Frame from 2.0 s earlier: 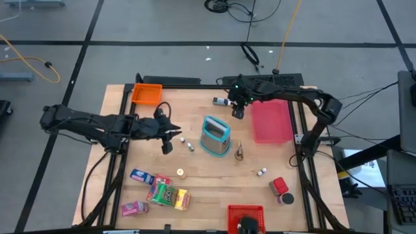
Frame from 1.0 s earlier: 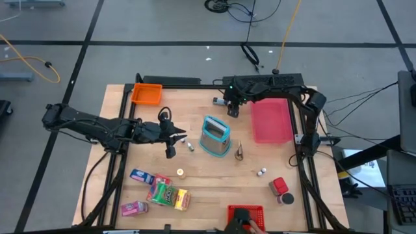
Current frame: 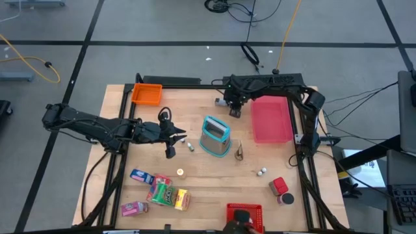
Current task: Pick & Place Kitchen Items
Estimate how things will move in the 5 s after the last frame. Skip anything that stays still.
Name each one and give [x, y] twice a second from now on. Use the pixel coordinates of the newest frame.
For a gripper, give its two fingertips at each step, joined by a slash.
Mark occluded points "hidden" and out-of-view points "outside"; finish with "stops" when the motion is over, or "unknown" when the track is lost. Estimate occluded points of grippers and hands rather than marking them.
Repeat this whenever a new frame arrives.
white and dark bottle: [224, 103] [228, 104] [232, 105] [228, 119] [218, 142] [215, 151] [215, 156] [216, 155] [217, 154] [218, 151] [217, 148]
robot's left gripper: [186, 131]/[187, 135] [186, 131]/[187, 135] [190, 129]/[191, 132] [193, 131]/[194, 134] [200, 141]/[200, 148] [203, 140]/[203, 149] [212, 150]/[211, 157] [217, 164]/[216, 169] [217, 163]/[217, 165] [219, 164]/[218, 167] [219, 156]/[218, 161]
robot's right gripper: [230, 106]/[231, 103] [236, 101]/[237, 97] [244, 103]/[246, 98] [238, 121]/[239, 117] [226, 141]/[225, 137] [224, 150]/[224, 146] [224, 150]/[223, 147] [224, 150]/[223, 146] [225, 150]/[224, 146] [229, 142]/[230, 133] [240, 148]/[241, 136]

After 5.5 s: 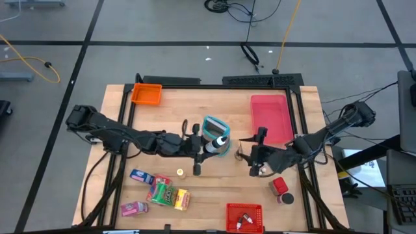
white and dark bottle: [215, 145] [220, 147] [225, 148] [226, 149] [227, 150] [228, 151] [230, 154] [236, 165] [247, 184] [252, 198] [255, 204]
robot's left gripper: [219, 146]/[220, 153] [224, 146]/[224, 153] [231, 150]/[231, 156] [231, 151]/[232, 157] [231, 151]/[231, 158] [231, 152]/[231, 159] [229, 150]/[229, 162] [219, 149]/[219, 163] [217, 150]/[218, 163] [217, 151]/[218, 165] [216, 155]/[217, 169]
robot's right gripper: [236, 152]/[239, 140] [240, 155]/[241, 143] [237, 156]/[236, 145] [230, 152]/[229, 141] [224, 152]/[224, 145] [225, 154]/[224, 147] [228, 155]/[227, 147] [233, 168]/[232, 161] [246, 186]/[245, 179] [248, 204]/[246, 196] [247, 209]/[245, 202]

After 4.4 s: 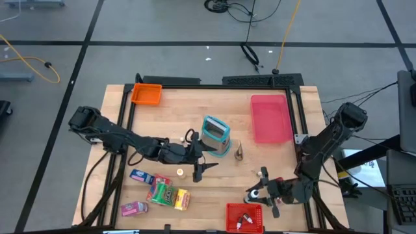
white and dark bottle: [252, 196] [254, 203] [256, 208] [256, 209] [255, 211] stops
robot's left gripper: [217, 150]/[218, 164] [216, 155]/[217, 168] stops
robot's right gripper: [248, 200]/[246, 193] [247, 210]/[245, 203] [252, 212]/[250, 205] [249, 212]/[248, 205] [250, 214]/[248, 204] [251, 217]/[248, 206] [254, 189]/[254, 181] [255, 170]/[257, 164] [262, 170]/[263, 164] [264, 172]/[264, 167] [265, 173]/[265, 167]

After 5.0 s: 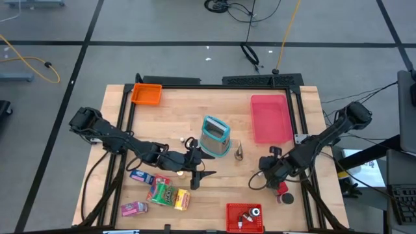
robot's right gripper: [265, 173]/[265, 167] [264, 171]/[264, 167] [265, 169]/[265, 168] [266, 165]/[266, 163] [260, 182]/[260, 180] [254, 203]/[253, 201] [246, 210]/[245, 208] [236, 210]/[236, 208] [236, 211]/[235, 207] [241, 202]/[240, 199] [254, 181]/[253, 178]

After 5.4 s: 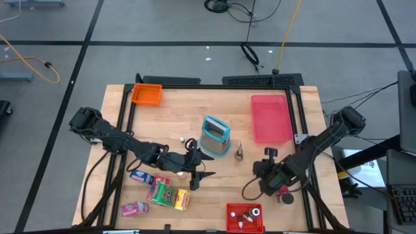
robot's right gripper: [260, 169]/[260, 166] [260, 170]/[261, 167] [259, 174]/[260, 169] [259, 176]/[259, 171] [259, 174]/[259, 173] [259, 176]/[259, 174] [255, 180]/[255, 178] [250, 196]/[250, 193] [246, 205]/[245, 203] [243, 209]/[242, 207] [241, 213]/[240, 209]

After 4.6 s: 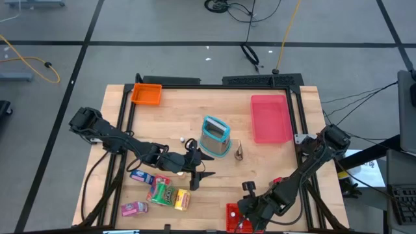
robot's left gripper: [214, 159]/[215, 173] [214, 159]/[215, 173] [214, 159]/[215, 173] [206, 145]/[211, 156] [190, 131]/[199, 137] [182, 131]/[191, 136] [180, 134]/[189, 138] [177, 137]/[186, 141] [180, 137]/[184, 139] [181, 138]/[183, 139] [183, 143]/[185, 144]
robot's right gripper: [242, 210]/[241, 208] [241, 213]/[240, 209] [241, 213]/[240, 208] [240, 211]/[238, 205] [241, 207]/[239, 201] [241, 204]/[240, 198] [242, 199]/[241, 194] [240, 201]/[239, 196] stops

